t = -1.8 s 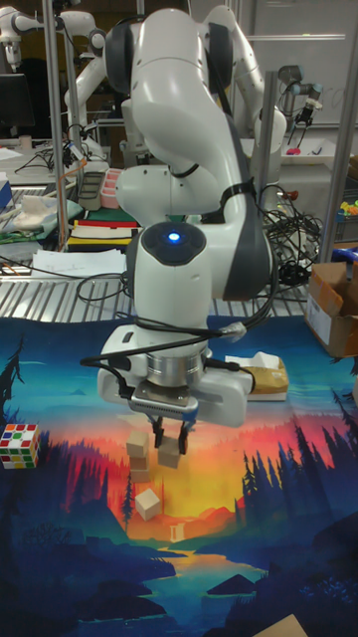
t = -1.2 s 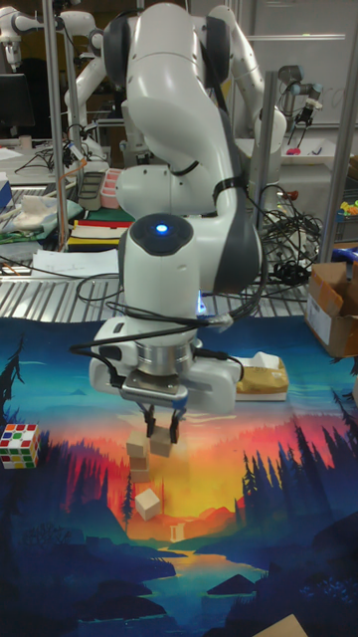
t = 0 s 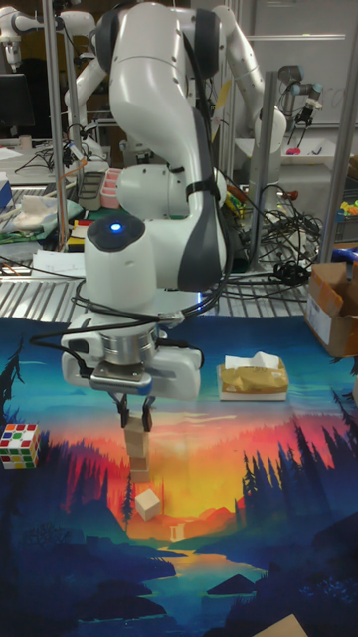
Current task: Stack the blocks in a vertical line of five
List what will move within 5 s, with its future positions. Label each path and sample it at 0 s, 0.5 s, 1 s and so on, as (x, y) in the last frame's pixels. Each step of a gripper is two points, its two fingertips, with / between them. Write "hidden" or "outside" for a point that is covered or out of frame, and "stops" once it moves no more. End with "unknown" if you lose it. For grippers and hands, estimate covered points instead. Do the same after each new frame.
robot gripper: (125, 427)/(148, 431) (125, 426)/(148, 431) (126, 426)/(149, 430) (124, 426)/(150, 430) (121, 425)/(153, 431) (118, 425)/(156, 432) (115, 425)/(159, 433) (113, 424)/(162, 434) (111, 429)/(164, 440) (111, 442)/(167, 454) (112, 452)/(169, 465)

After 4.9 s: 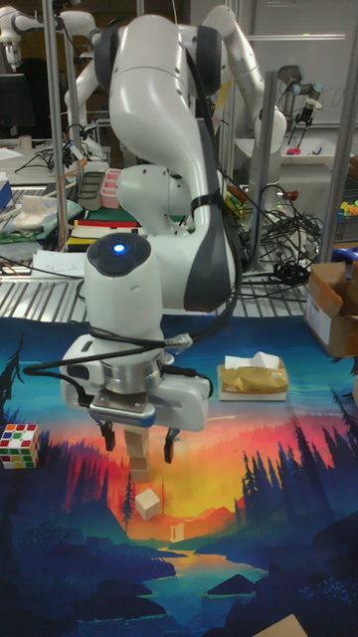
robot gripper: (111, 450)/(168, 462) (115, 460)/(171, 475) (119, 469)/(173, 487) (122, 476)/(175, 496) (123, 481)/(175, 502) (123, 485)/(175, 507) (124, 488)/(174, 510) (125, 490)/(173, 513) (126, 492)/(172, 515) (128, 493)/(169, 514) (130, 495)/(166, 513)

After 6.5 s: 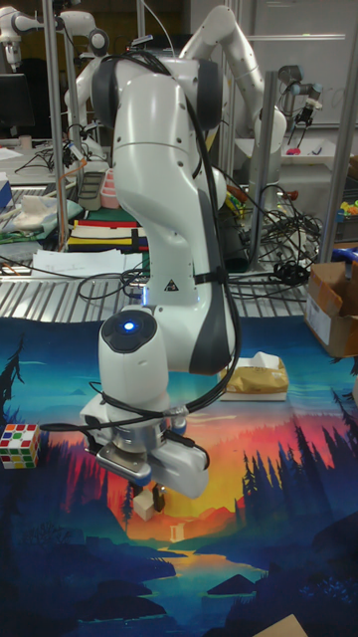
pale wooden block: (145, 505) (151, 487) (156, 469) (152, 450) (144, 423) (138, 417) (135, 416) stops
robot gripper: (136, 499)/(158, 510) (141, 481)/(164, 492) (145, 463)/(170, 473) (141, 444)/(167, 453) (134, 420)/(160, 425) (127, 415)/(152, 419) (124, 414)/(149, 418) (123, 414)/(148, 418) (122, 414)/(148, 418) (122, 414)/(149, 418) (114, 413)/(157, 419)

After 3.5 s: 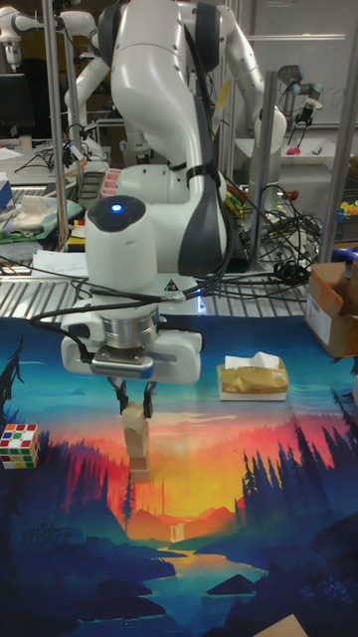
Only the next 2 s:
robot gripper: (123, 414)/(148, 418) (122, 414)/(148, 418) (122, 414)/(149, 418) (114, 413)/(157, 419) (109, 412)/(163, 420)

